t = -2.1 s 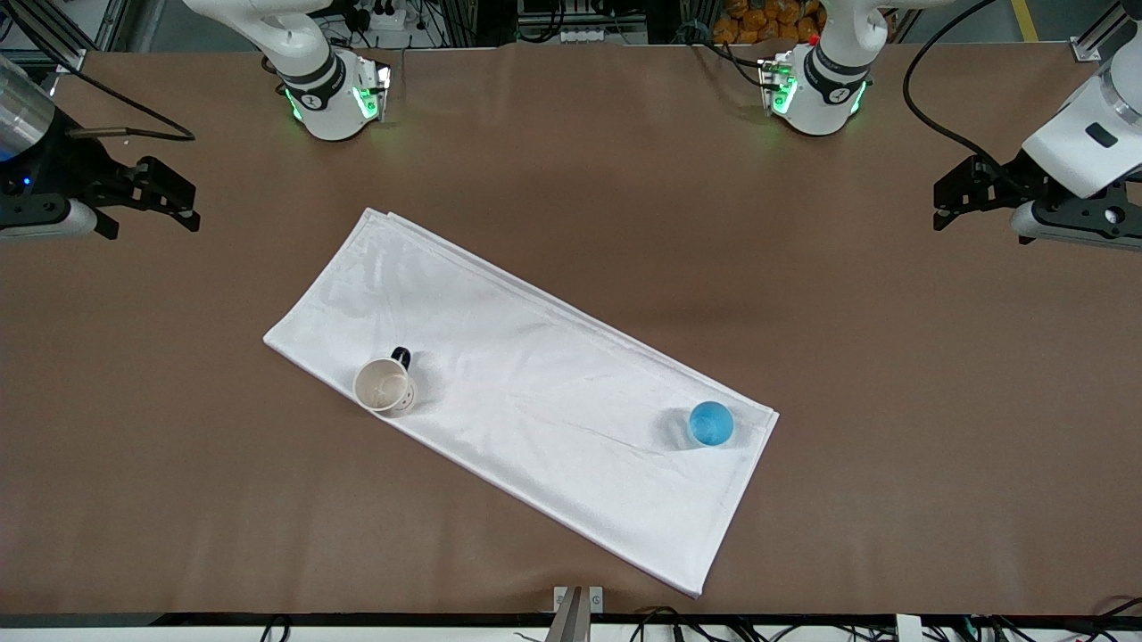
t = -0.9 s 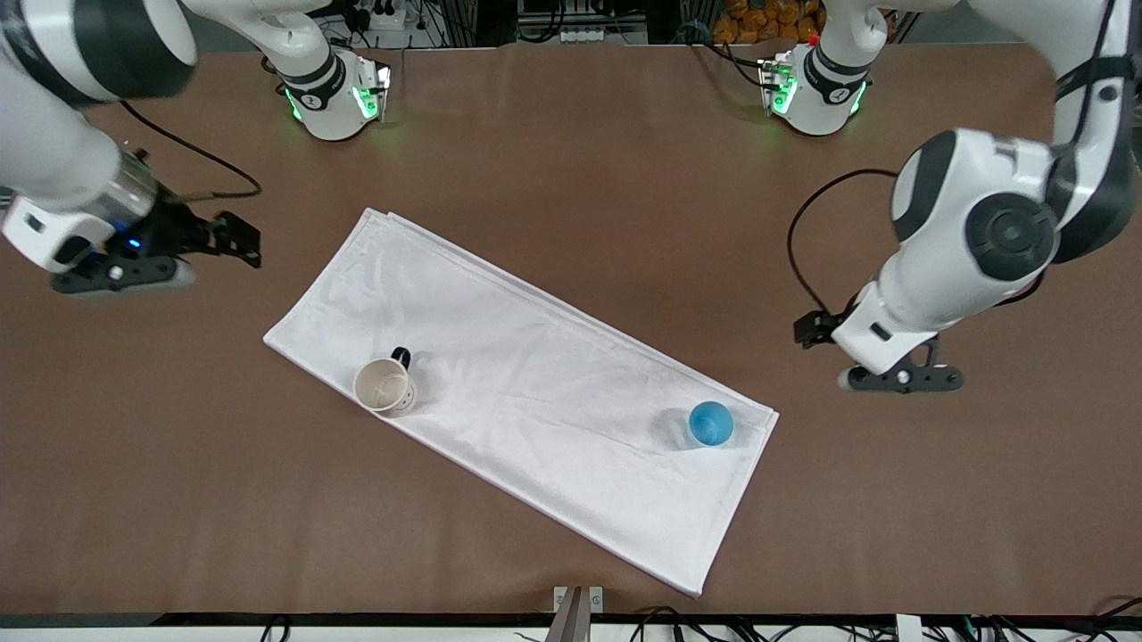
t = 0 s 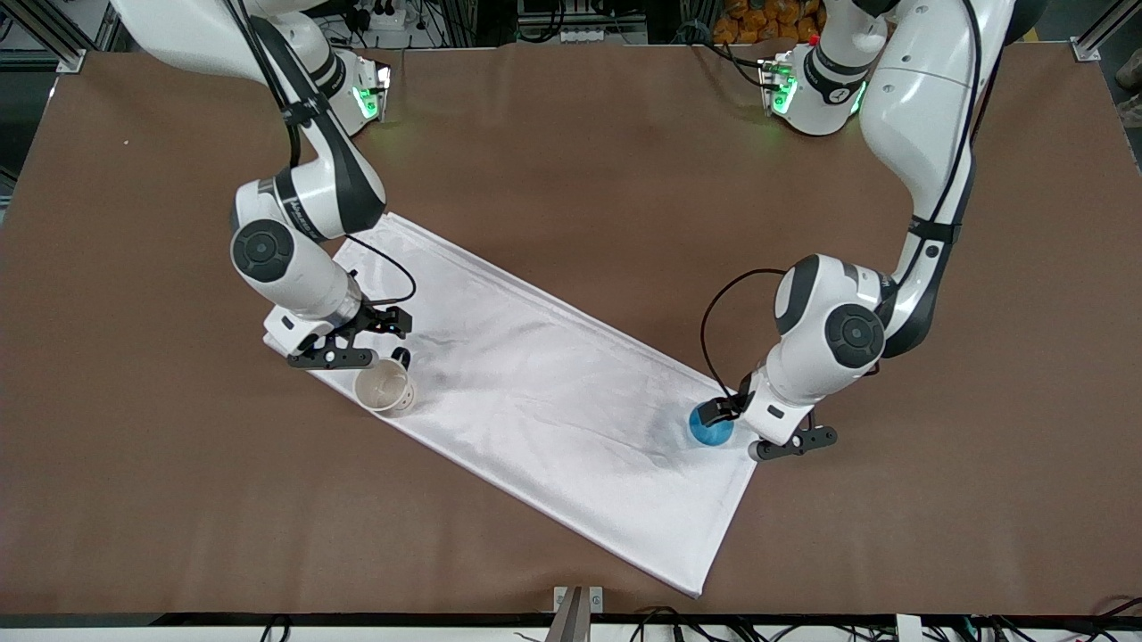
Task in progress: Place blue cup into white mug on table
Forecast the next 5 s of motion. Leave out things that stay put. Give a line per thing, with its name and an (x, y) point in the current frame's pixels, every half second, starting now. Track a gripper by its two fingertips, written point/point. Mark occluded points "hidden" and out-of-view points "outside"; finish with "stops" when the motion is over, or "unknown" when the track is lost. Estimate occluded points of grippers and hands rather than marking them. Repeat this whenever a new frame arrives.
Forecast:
white mug with black handle: (385, 385) (394, 383) (403, 382) (412, 380) (518, 331) (625, 282) (635, 285) stops
blue cup: (710, 424) (718, 421) (726, 417) (733, 414) (761, 367) (789, 321) (787, 319) (783, 317) (744, 305) (687, 280) (658, 264)
robot's left gripper: (709, 423)/(756, 412) (712, 429)/(755, 419) (721, 425)/(730, 423) (750, 415)/(752, 415) (795, 363)/(798, 363) (810, 324)/(812, 324) (808, 322)/(810, 322) (804, 321)/(807, 320) (762, 305)/(764, 304) (704, 277)/(706, 277) (676, 258)/(678, 257)
robot's right gripper: (349, 335)/(399, 334) (363, 345)/(408, 342) (380, 356)/(394, 355) (412, 347)/(422, 346) (548, 280)/(558, 280) (616, 256)/(626, 256) (626, 257)/(638, 256) (622, 238)/(668, 237) (555, 185)/(616, 185) (383, 186)/(456, 185) (203, 207)/(280, 205)

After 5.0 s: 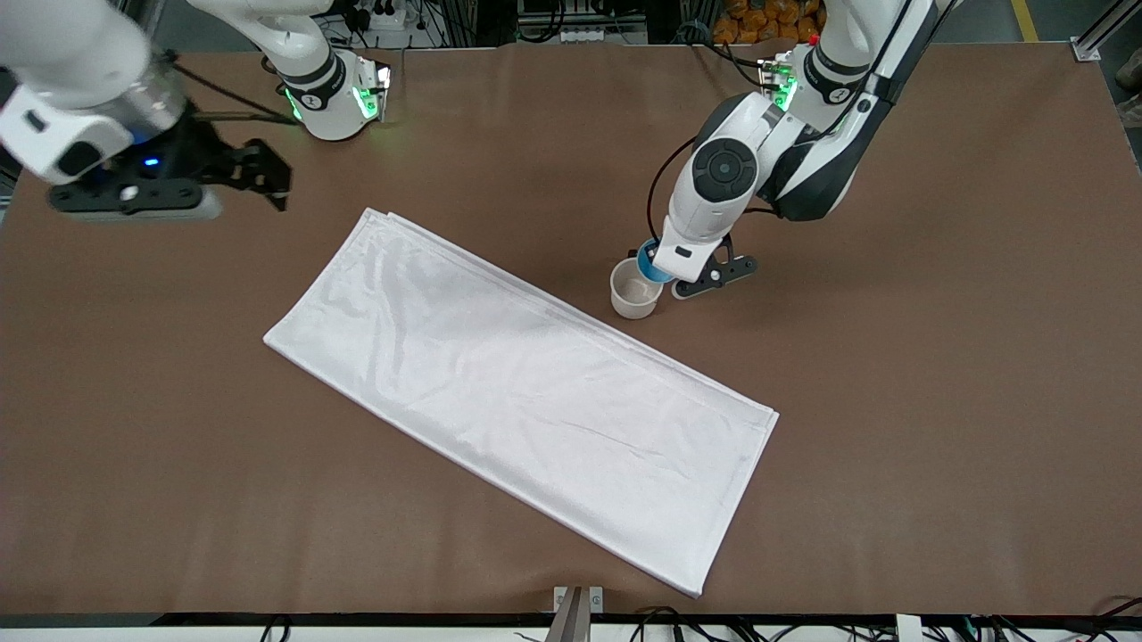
blue cup: (658, 264) (644, 264) (640, 279) stops
robot's left gripper: (676, 258)/(678, 257) (662, 258)/(664, 257) (654, 273)/(659, 271) (683, 336)/(722, 320) (749, 370)/(800, 353) (817, 377)/(873, 366) (843, 377)/(900, 367) (884, 328)/(949, 330) (940, 280)/(1011, 279) (965, 235)/(1041, 241) (963, 225)/(1040, 235)
robot's right gripper: (203, 207)/(280, 205) (145, 253)/(217, 252) (127, 252)/(200, 250) (115, 250)/(189, 247) (118, 250)/(192, 247) (123, 250)/(195, 246) (118, 250)/(192, 246) (120, 253)/(193, 249) (124, 254)/(197, 249) (129, 257)/(202, 251) (134, 259)/(208, 252)

